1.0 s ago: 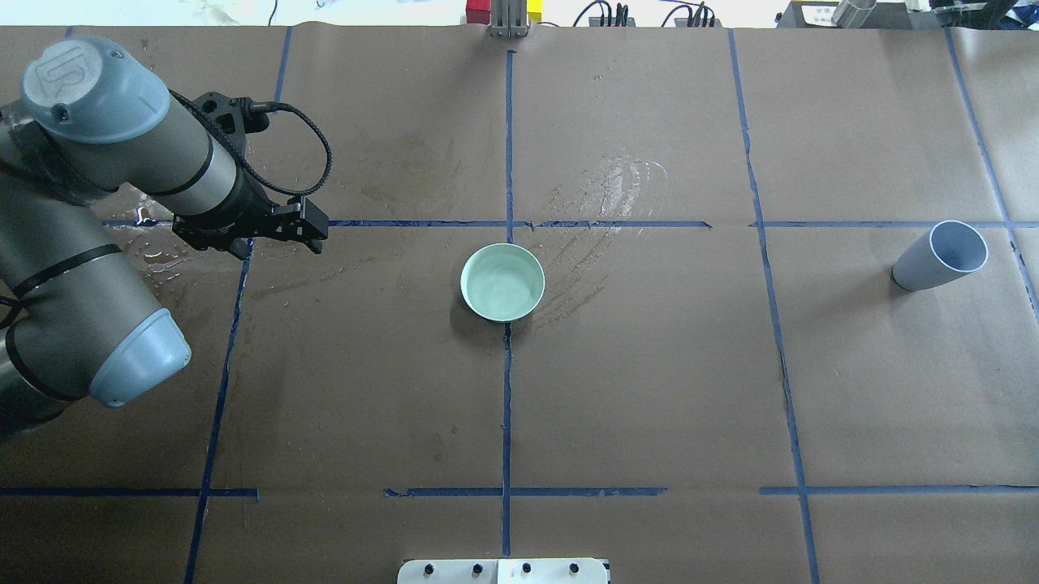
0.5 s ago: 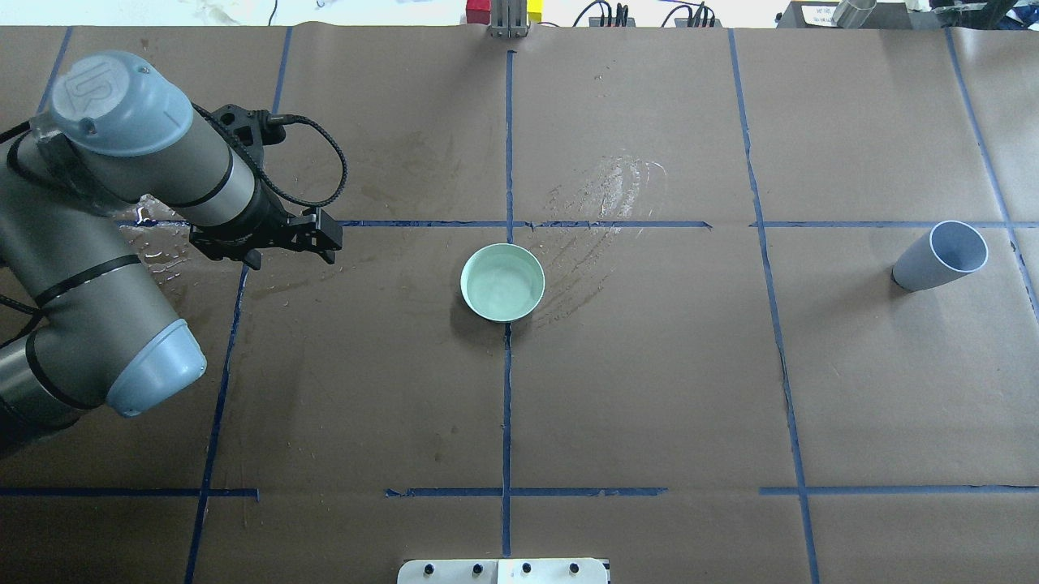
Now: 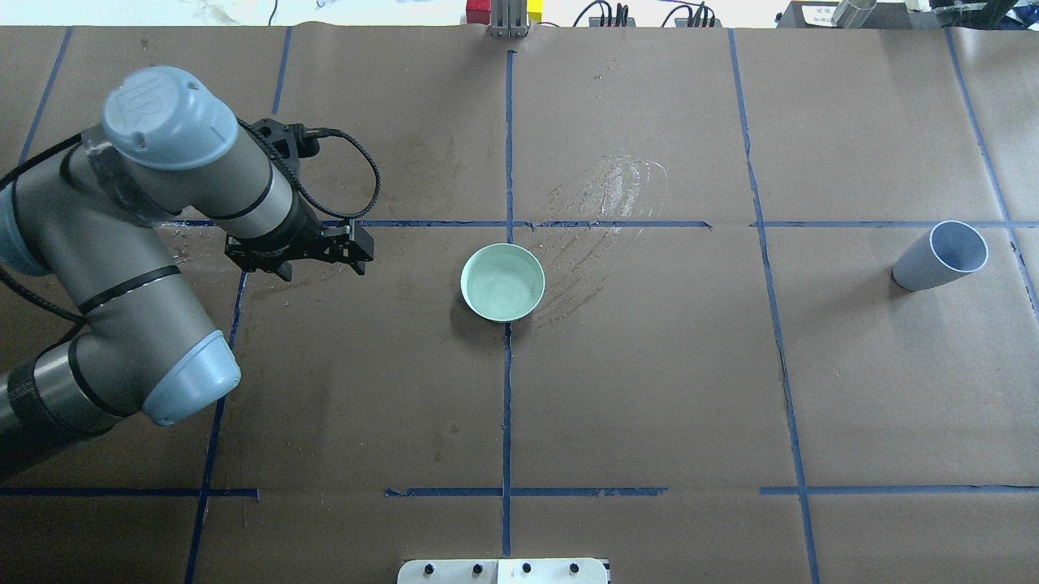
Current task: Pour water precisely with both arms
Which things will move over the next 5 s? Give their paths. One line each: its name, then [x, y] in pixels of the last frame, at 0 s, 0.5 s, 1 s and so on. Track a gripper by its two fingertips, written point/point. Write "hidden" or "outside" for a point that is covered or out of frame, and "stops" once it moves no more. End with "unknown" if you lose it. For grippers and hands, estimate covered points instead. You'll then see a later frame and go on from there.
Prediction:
pale green bowl: [503, 282] [503, 282] [503, 282] [503, 282] [503, 282] [503, 283] [499, 277] [483, 259] [413, 246] [282, 234] [184, 258]
robot's left gripper: [309, 279]/[376, 273] [390, 290]/[450, 279] [421, 289]/[474, 273] [434, 297]/[484, 281] [449, 302]/[478, 293] [464, 298]/[465, 298] [461, 287]/[462, 287] [436, 270]/[437, 270] [368, 256]/[369, 255] [242, 241]/[243, 241] [133, 261]/[134, 261]

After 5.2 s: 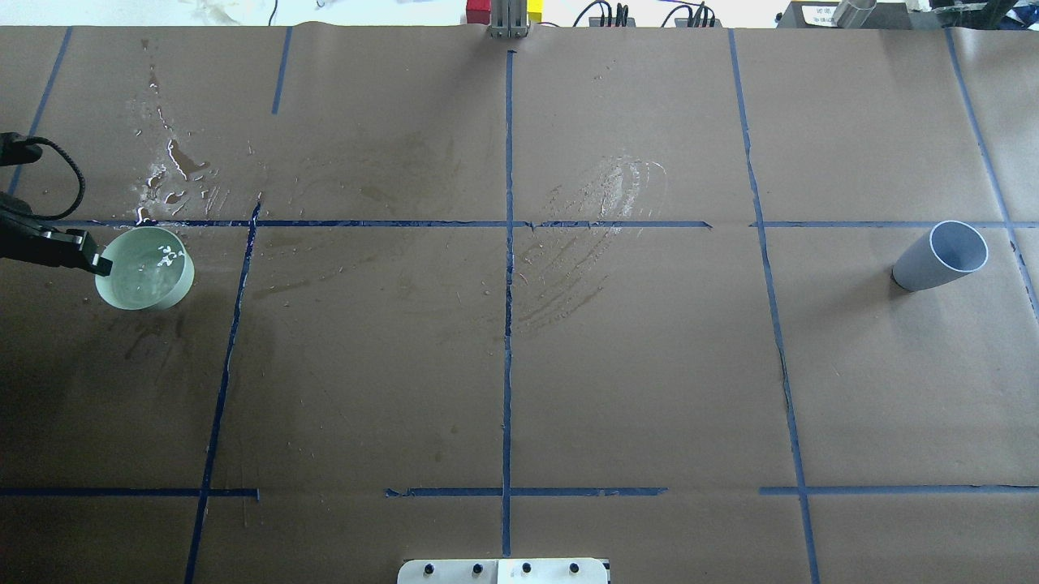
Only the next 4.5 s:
pale green bowl: [145, 269] [129, 282] [114, 296] stops
robot's left gripper: [102, 270]/[103, 270] [68, 288]/[69, 288] [66, 296]/[68, 296] [36, 284]/[77, 285] outside/[36, 253] outside outside outside outside outside

